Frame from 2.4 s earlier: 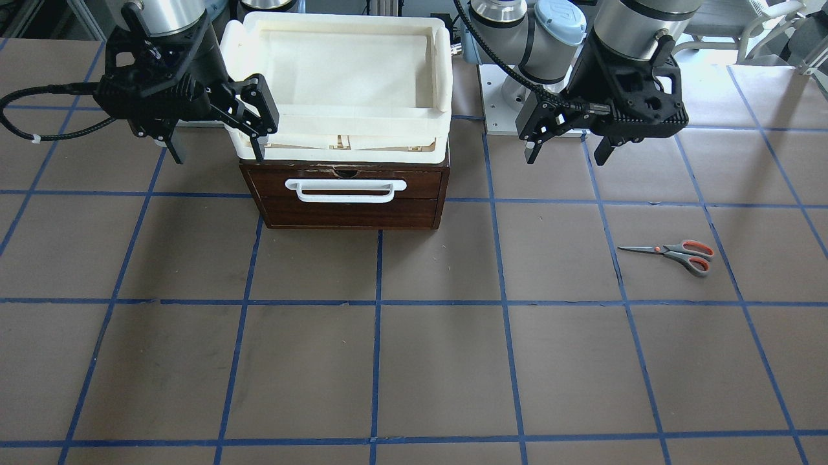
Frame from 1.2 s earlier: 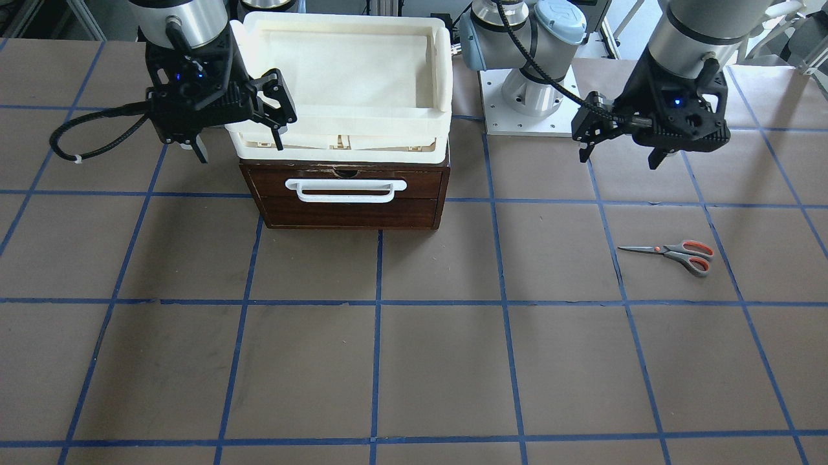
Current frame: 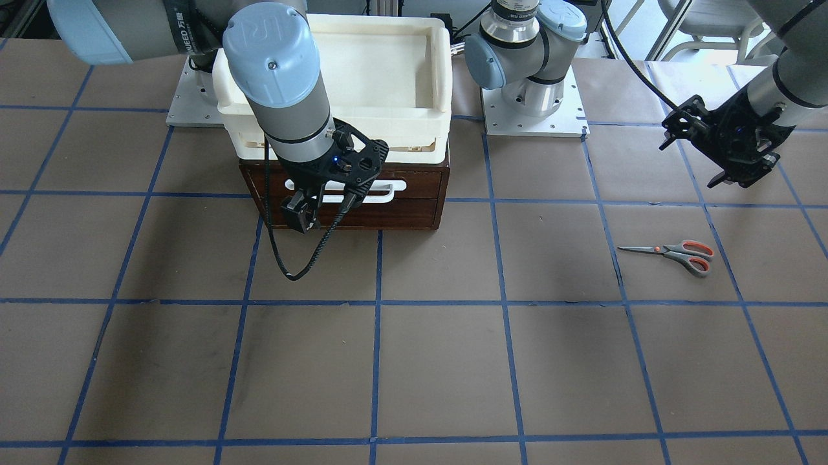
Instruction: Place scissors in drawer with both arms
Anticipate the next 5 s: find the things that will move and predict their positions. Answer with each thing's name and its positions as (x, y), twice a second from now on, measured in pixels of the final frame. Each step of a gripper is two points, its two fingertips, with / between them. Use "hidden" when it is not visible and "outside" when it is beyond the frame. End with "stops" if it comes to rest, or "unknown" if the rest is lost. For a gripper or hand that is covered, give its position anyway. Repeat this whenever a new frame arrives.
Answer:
wooden drawer with white handle: (347, 181) (347, 181) (347, 181) (347, 181) (347, 181) (347, 181) (347, 183) (347, 188) (348, 192) (347, 199) (345, 206)
robot's left gripper: (716, 200)/(678, 163) (719, 230)/(687, 191) (710, 242)/(683, 203) (700, 259)/(680, 221) (687, 266)/(673, 228) (686, 275)/(677, 237) (680, 269)/(674, 232) (674, 267)/(669, 230) (669, 268)/(665, 234) (663, 264)/(662, 248) (668, 263)/(667, 249)
robot's right gripper: (346, 173)/(333, 222) (343, 182)/(341, 230) (346, 184)/(346, 232) (340, 185)/(340, 233) (339, 187)/(339, 235) (340, 190)/(340, 237) (344, 194)/(344, 239) (349, 205)/(348, 245) (351, 221)/(351, 261) (354, 237)/(353, 277) (351, 255)/(350, 293)

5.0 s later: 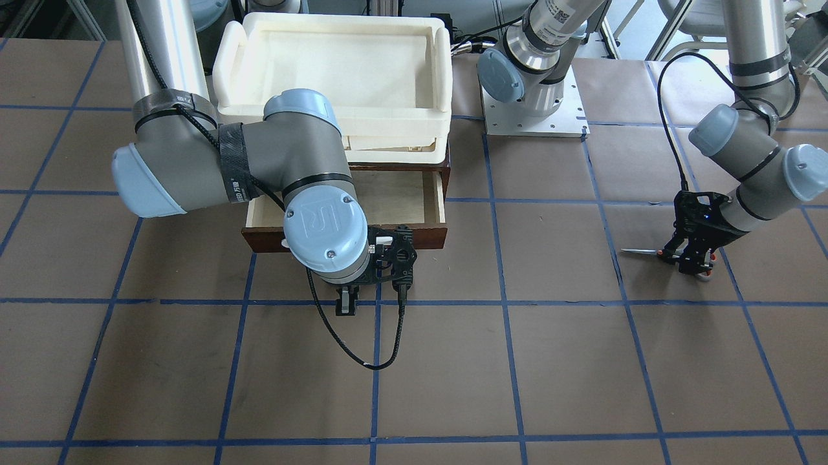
scissors with orange-grey handles: (678, 256) (703, 258) (728, 260) (739, 259) (729, 250) (703, 236) (641, 226) (579, 217) (515, 211) (449, 208) (385, 206)
wooden drawer with white handle: (345, 205) (345, 212) (345, 218) (346, 224) (347, 228) stops
robot's left gripper: (668, 263)/(666, 249) (690, 266)/(688, 252) (718, 269)/(714, 253) (742, 271)/(737, 254) (726, 260)/(719, 241) (701, 246)/(694, 226) (642, 233)/(635, 213) (532, 221)/(526, 201) (452, 215)/(446, 196) (407, 206)/(402, 187) (377, 216)/(373, 197)
robot's right gripper: (351, 255)/(350, 292) (349, 264)/(347, 303) (348, 276)/(346, 316) (343, 285)/(340, 327) (344, 295)/(340, 338) (338, 283)/(325, 339) (295, 239)/(257, 294) (285, 188)/(225, 224) (288, 162)/(222, 179) (283, 159)/(215, 163) (268, 160)/(198, 155)

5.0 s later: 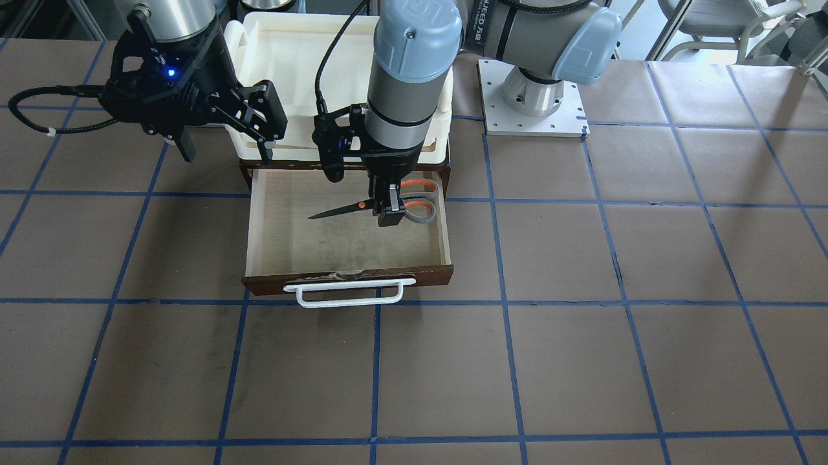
scissors with orange-grey handles: (386, 205) (380, 215) (378, 222) (372, 224) (369, 226) (367, 229) stops
robot's left gripper: (378, 215)/(374, 197) (372, 225)/(369, 206) (370, 232)/(367, 213) (366, 233)/(363, 214) (361, 233)/(359, 215) (357, 237)/(355, 219) (356, 238)/(355, 220) (357, 243)/(354, 209) (371, 241)/(364, 193) (429, 222)/(407, 172) (512, 188)/(468, 143)

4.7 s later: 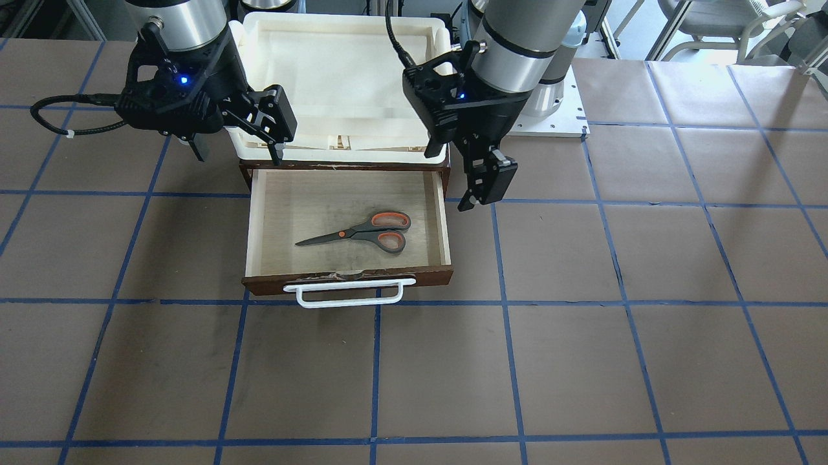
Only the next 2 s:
robot's left gripper: (462, 207)/(431, 158) (546, 175)/(492, 136) (609, 160)/(541, 143) (598, 151)/(535, 148) (599, 148)/(537, 148)

